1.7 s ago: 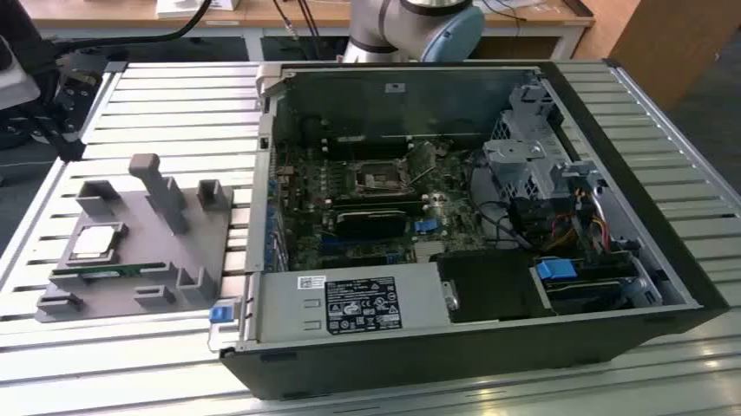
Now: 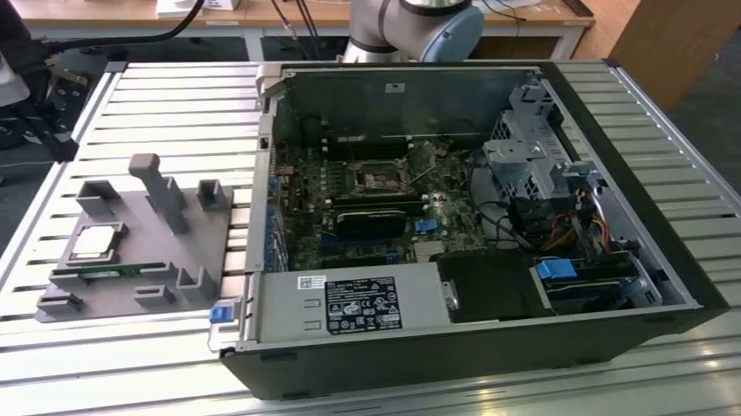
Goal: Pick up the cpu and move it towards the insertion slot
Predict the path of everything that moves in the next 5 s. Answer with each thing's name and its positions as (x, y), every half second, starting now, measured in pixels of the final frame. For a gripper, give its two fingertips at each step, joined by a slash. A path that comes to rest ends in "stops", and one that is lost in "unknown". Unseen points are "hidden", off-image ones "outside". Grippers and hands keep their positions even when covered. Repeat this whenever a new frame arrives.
gripper: (66, 154)/(66, 154) (59, 154)/(59, 154) (54, 155)/(53, 155) (52, 157)/(52, 157) (52, 159)/(52, 159) (54, 162)/(54, 162) (57, 165)/(57, 165) (60, 169)/(60, 169) (62, 171)/(61, 171) (70, 172)/(56, 173) (82, 173)/(46, 175)

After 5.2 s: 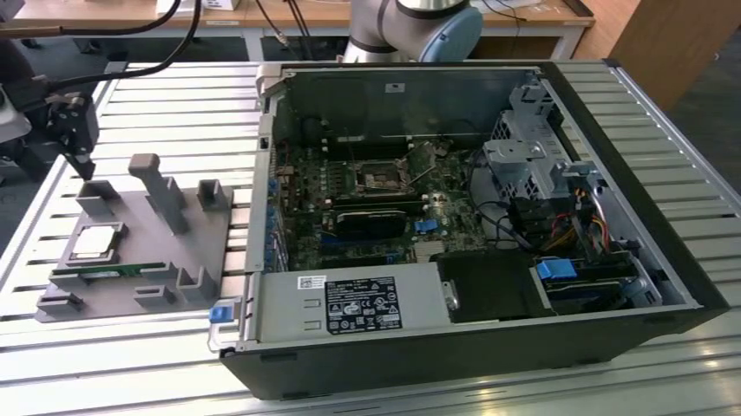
gripper: (86, 173)/(44, 176) (94, 174)/(36, 177) (96, 176)/(38, 180) (98, 178)/(40, 181) (99, 179)/(41, 183) (97, 181)/(39, 184) stops

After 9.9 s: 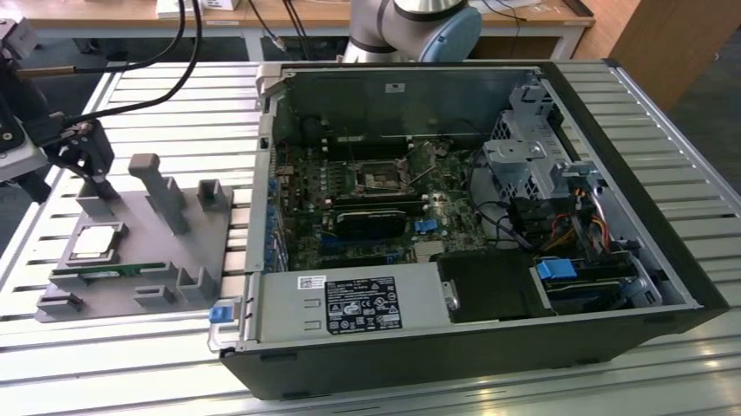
gripper: (101, 192)/(46, 195) (102, 192)/(46, 196) (102, 193)/(47, 197) (103, 194)/(48, 198) (104, 196)/(49, 199) (105, 198)/(51, 202) (106, 202)/(52, 206) (106, 204)/(53, 208) stops

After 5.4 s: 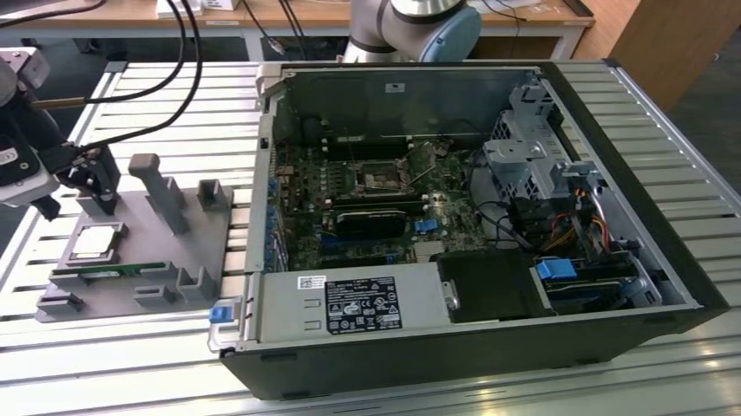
gripper: (108, 209)/(56, 213) (109, 210)/(57, 214) (109, 212)/(58, 216) (110, 217)/(59, 221) (111, 221)/(61, 225) (112, 225)/(63, 228) (113, 227)/(64, 231) (114, 229)/(66, 233) (115, 231)/(67, 235) stops

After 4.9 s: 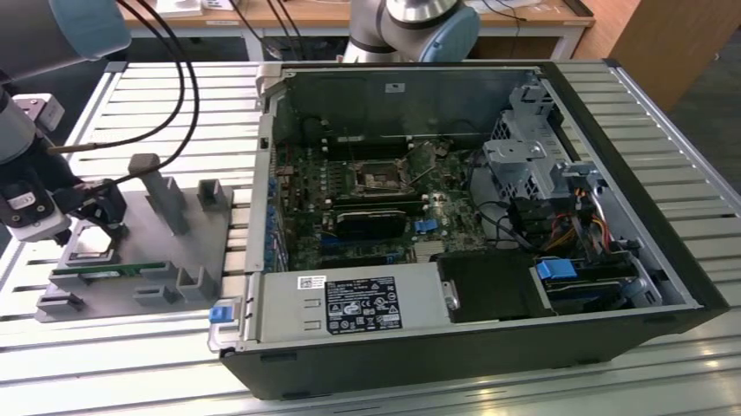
silver square CPU: (94, 240) (94, 240) (94, 240) (94, 240) (94, 240) (94, 240) (92, 239) (90, 236) (87, 234) (85, 232) (82, 230)

